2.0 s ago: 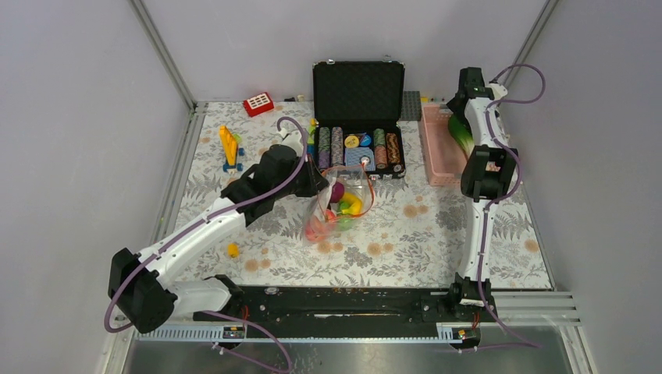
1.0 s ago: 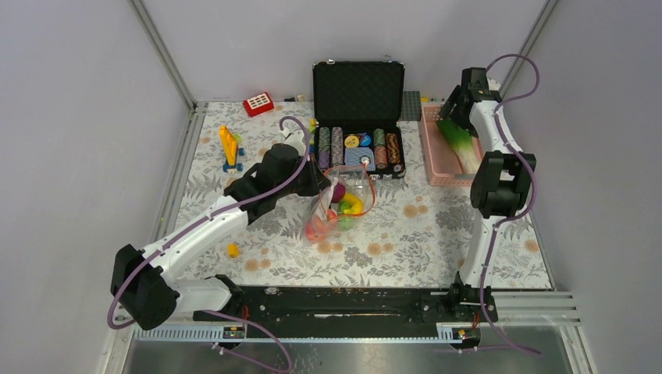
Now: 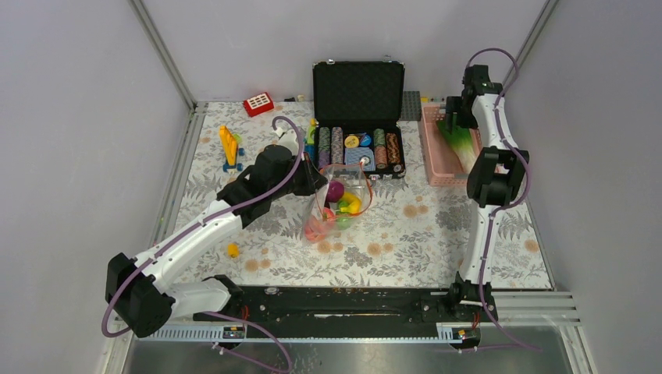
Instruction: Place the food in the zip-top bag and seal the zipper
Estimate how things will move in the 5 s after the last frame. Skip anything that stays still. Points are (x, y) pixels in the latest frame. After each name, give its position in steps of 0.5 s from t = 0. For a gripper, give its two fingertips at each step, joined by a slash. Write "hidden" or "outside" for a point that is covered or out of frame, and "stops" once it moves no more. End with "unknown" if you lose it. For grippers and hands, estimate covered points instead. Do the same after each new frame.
toy bok choy: (459, 144) (459, 142) (458, 139) (454, 136) (415, 146) (376, 157) (342, 169) (337, 192) (337, 200) stops
clear zip-top bag with orange zipper: (337, 202) (338, 202) (338, 202) (338, 203) (337, 203) (337, 204) (336, 206) (336, 213) stops
right gripper: (446, 127)/(469, 127) (445, 134)/(466, 134) (451, 136)/(466, 136) (448, 135)/(461, 137) (409, 149)/(421, 154) (370, 163)/(380, 171) (336, 178)/(345, 190) (333, 205)/(344, 215) (336, 210)/(345, 218) (336, 205)/(345, 216) (333, 203)/(343, 216)

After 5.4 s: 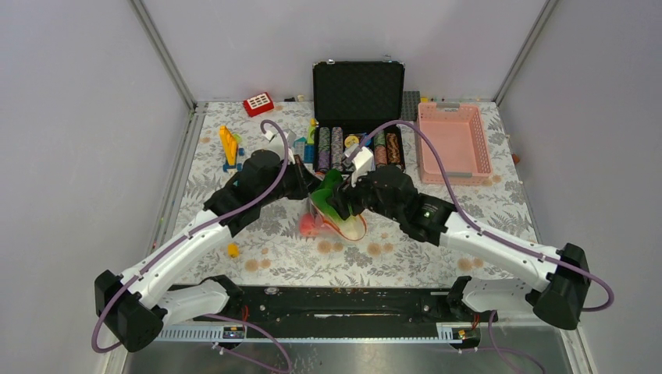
toy bok choy: (337, 204) (336, 205) (335, 207) (343, 202) (346, 202) (348, 204) (352, 204) (350, 203) (347, 203) (346, 207) (346, 211)
clear zip-top bag with orange zipper: (334, 211) (334, 211) (334, 211) (341, 209) (345, 209) (347, 209) (349, 212) (346, 211) (341, 207) (342, 215) (342, 221)
red toy fruit: (308, 226) (309, 222) (309, 218) (319, 221) (326, 224) (326, 225) (326, 232) (322, 229) (315, 221) (318, 237) (319, 248)
purple toy onion: hidden hidden hidden hidden hidden hidden (327, 214) (326, 214) hidden hidden (320, 227)
left gripper: (321, 183)/(318, 188) (322, 187)/(319, 191) (323, 190)/(320, 195) (330, 194)/(327, 198) (335, 195)/(332, 199) (339, 194)/(336, 198) (341, 191)/(338, 196) (340, 192)/(336, 197) (337, 194)/(334, 198) (337, 197)/(334, 201) (336, 200)/(333, 204)
right gripper: (330, 201)/(341, 216) (328, 202)/(338, 216) (326, 202)/(335, 217) (335, 198)/(342, 212) (337, 199)/(343, 211) (341, 200)/(345, 214) (346, 201)/(352, 222) (343, 204)/(353, 221) (336, 201)/(341, 212) (337, 203)/(349, 220) (343, 207)/(356, 228)

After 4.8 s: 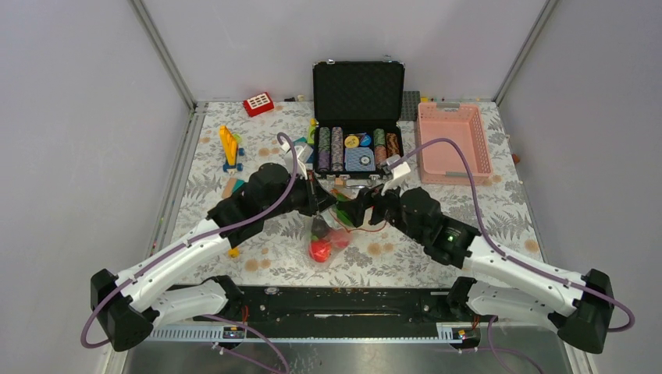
toy bok choy: (346, 211) (346, 214) (344, 212) (343, 210) (345, 210) (348, 210) (350, 212) (352, 213) (354, 214) (354, 215) (353, 223)
clear zip-top bag with orange zipper: (342, 221) (340, 219) (336, 212) (337, 208) (341, 211) (345, 214) (346, 213) (348, 213) (351, 214) (350, 215) (343, 225)
red toy fruit: (321, 250) (314, 242) (310, 228) (311, 223) (315, 227) (317, 230) (317, 230) (317, 231) (319, 231) (319, 229) (325, 250)
left gripper: (336, 199)/(333, 204) (335, 201)/(332, 206) (333, 204)/(330, 208) (333, 204)/(330, 208) (335, 202)/(332, 207) (336, 202)/(333, 206) (338, 203)/(335, 208) (340, 205)/(337, 209) (343, 207)/(339, 211) (341, 208)/(338, 212) (353, 215)/(350, 219)
right gripper: (339, 205)/(355, 226) (337, 211)/(348, 229) (331, 211)/(340, 226) (330, 210)/(338, 222) (336, 210)/(347, 226) (348, 208)/(359, 226) (362, 206)/(366, 221) (371, 203)/(372, 216) (370, 199)/(374, 220) (378, 201)/(381, 227) (370, 207)/(372, 221)

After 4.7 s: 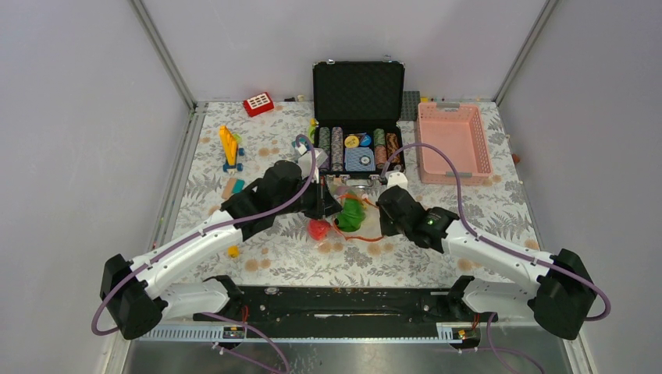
toy bok choy: (354, 215) (354, 227) (361, 222) (350, 226) (348, 229) (358, 228) (351, 222) (350, 224) (351, 227) stops
clear zip-top bag with orange zipper: (350, 215) (342, 228) (357, 211) (356, 214) (355, 231) (352, 222) (358, 225) (362, 225) (364, 225) stops
red toy fruit: (319, 229) (329, 260) hidden hidden (360, 258) hidden (370, 250) (370, 250) (374, 250) stops
purple toy onion: hidden (323, 237) hidden hidden hidden hidden (364, 202) (365, 203) (367, 204) stops
yellow toy fruit: hidden (308, 224) hidden (364, 182) hidden hidden (388, 199) stops
left gripper: (341, 208)/(338, 212) (359, 220)/(356, 224) (358, 226)/(355, 230) (348, 219)/(345, 224) (352, 215)/(348, 219) (360, 222)/(357, 227) (341, 211)/(333, 223) (322, 227)/(313, 241) (325, 237)/(313, 247) (326, 238)/(313, 249) (337, 246)/(331, 252)
right gripper: (379, 206)/(381, 228) (365, 206)/(366, 215) (355, 193)/(359, 199) (363, 207)/(366, 211) (358, 213)/(361, 218) (356, 200)/(359, 205) (370, 204)/(373, 210) (375, 207)/(378, 212) (375, 205)/(378, 209) stops

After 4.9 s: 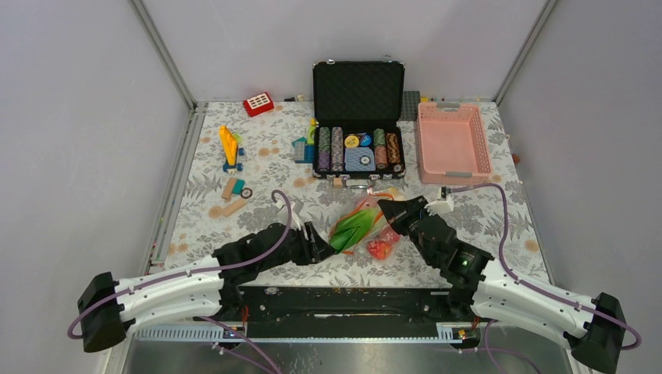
red toy fruit: (379, 249) (380, 250) (374, 249) (343, 244) (338, 242) (339, 242) (339, 242) (339, 242) (339, 241) (339, 241) (331, 231)
yellow toy fruit: (391, 196) (394, 197) (396, 201) (392, 218) hidden hidden hidden hidden hidden (387, 228) (384, 229)
left gripper: (337, 250)/(331, 255) (336, 235)/(332, 242) (337, 218)/(334, 228) (345, 200)/(339, 215) (346, 204)/(340, 216) (346, 205)/(341, 217) (338, 209)/(328, 224) (320, 221)/(304, 242) (329, 227)/(317, 241) (338, 233)/(331, 241) (327, 217)/(322, 224)
right gripper: (378, 201)/(381, 206) (377, 205)/(380, 210) (380, 209)/(385, 217) (394, 210)/(407, 236) (372, 212)/(392, 238) (372, 208)/(386, 227) (374, 204)/(384, 219) (377, 203)/(385, 217) (381, 204)/(388, 218) (385, 205)/(390, 219) (391, 205)/(395, 218)

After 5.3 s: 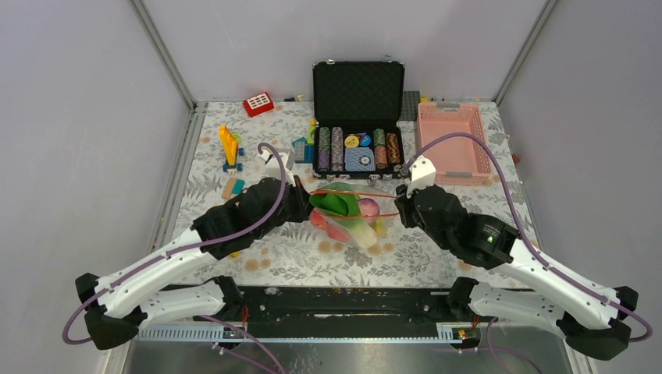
toy bok choy: (344, 213) (339, 215) (334, 217) (334, 216) (334, 215) (328, 224) (323, 225) (319, 226) (317, 221) (314, 221) (311, 222)
clear zip-top bag with orange zipper: (350, 215) (343, 218) (336, 220) (336, 219) (336, 217) (330, 223) (324, 228) (318, 231) (318, 225) stops
red toy fruit: (319, 220) hidden hidden hidden (317, 229) hidden hidden (298, 233) stops
purple toy onion: (368, 209) hidden hidden hidden hidden hidden hidden hidden (331, 230) stops
yellow toy fruit: (376, 227) hidden hidden hidden hidden hidden hidden hidden hidden (327, 248) (325, 250)
left gripper: (312, 204)/(310, 211) (315, 206)/(312, 213) (317, 209)/(313, 216) (319, 209)/(315, 216) (321, 210)/(316, 217) (307, 210)/(304, 218) (305, 206)/(301, 215) (303, 203)/(299, 212) (302, 201)/(298, 210) (298, 202)/(295, 210) (296, 204)/(293, 211)
right gripper: (395, 198)/(399, 212) (364, 218)/(380, 233) (335, 236)/(361, 253) (333, 223)/(351, 241) (331, 209)/(341, 230) (311, 206)/(325, 228) (314, 223)/(330, 243) (317, 239)/(336, 257) (329, 246)/(352, 265) (353, 252)/(375, 274) (344, 260)/(367, 280)

